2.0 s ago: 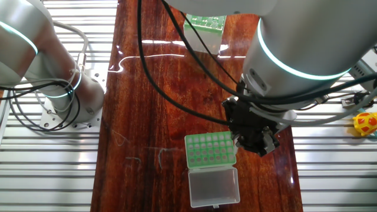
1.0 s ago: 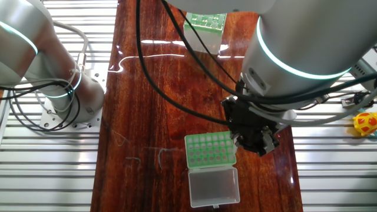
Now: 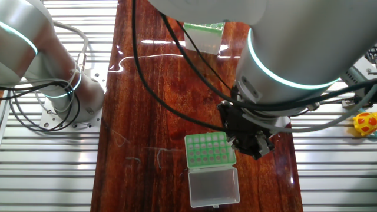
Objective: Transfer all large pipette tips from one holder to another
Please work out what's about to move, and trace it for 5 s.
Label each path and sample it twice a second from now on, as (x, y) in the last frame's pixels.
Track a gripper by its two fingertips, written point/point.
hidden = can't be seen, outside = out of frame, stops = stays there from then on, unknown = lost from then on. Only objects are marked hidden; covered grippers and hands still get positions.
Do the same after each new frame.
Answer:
gripper: (232, 141)/(234, 144) (232, 144)/(234, 147) (231, 143)/(236, 149) (227, 133)/(243, 153) (229, 133)/(241, 148) (230, 135)/(240, 147) (234, 130)/(239, 137) (239, 95)/(242, 102) (239, 78)/(242, 85) (234, 58)/(240, 68) (234, 40)/(239, 47)

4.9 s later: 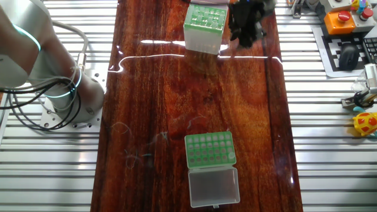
gripper: (233, 40)/(239, 49) (234, 33)/(238, 39) (234, 14)/(241, 24) (232, 15)/(235, 20) (223, 15)/(225, 20) (223, 15)/(226, 20) (224, 9)/(226, 14) (223, 9)/(225, 14) (220, 12)/(223, 16) stops

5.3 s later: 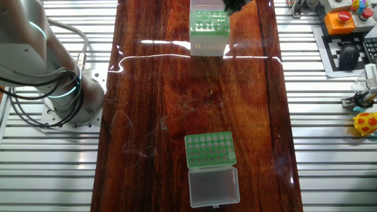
translucent large pipette tip: (225, 24) (226, 19) (226, 14) (226, 12) (227, 8) (228, 5) (231, 10) (234, 19) (237, 31) (238, 53) (240, 64)
gripper: (229, 11)/(231, 13) (229, 2)/(231, 4) outside outside outside outside outside (239, 3)/(241, 6) (241, 9)/(243, 12) (243, 34)/(245, 37) (244, 49)/(247, 52)

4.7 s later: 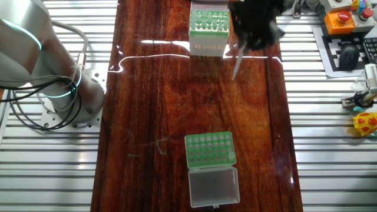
translucent large pipette tip: (239, 62) (240, 65) (243, 100) (245, 110) (248, 120) (246, 127) (240, 131) (237, 134) (231, 143) (228, 148) (227, 150)
gripper: (242, 48)/(245, 50) (245, 53)/(247, 55) (248, 86)/(250, 89) (249, 88)/(251, 91) (253, 114)/(256, 117) (253, 114)/(256, 118) (238, 122)/(241, 125) (241, 122)/(244, 125) (236, 130)/(238, 133) (230, 137)/(233, 140) (233, 139)/(235, 142)

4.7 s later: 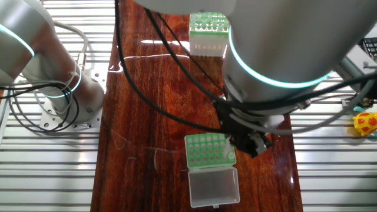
gripper: (230, 138)/(233, 142) (232, 137)/(235, 141) (231, 137)/(234, 140) (229, 138)/(232, 142) (228, 140)/(231, 143) (226, 142)/(228, 146) (226, 143)/(229, 147) (228, 143)/(230, 146) (230, 137)/(238, 149) (230, 127)/(245, 148) (233, 132)/(241, 143)

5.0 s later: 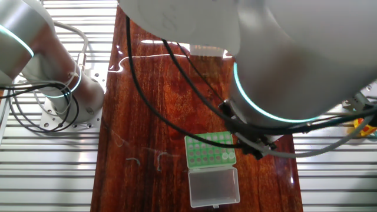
gripper: (233, 132)/(241, 143) (232, 99)/(238, 110) (234, 91)/(237, 98) (228, 56)/(236, 69) (229, 54)/(233, 60) (231, 27)/(237, 36) (230, 22)/(234, 28) stops

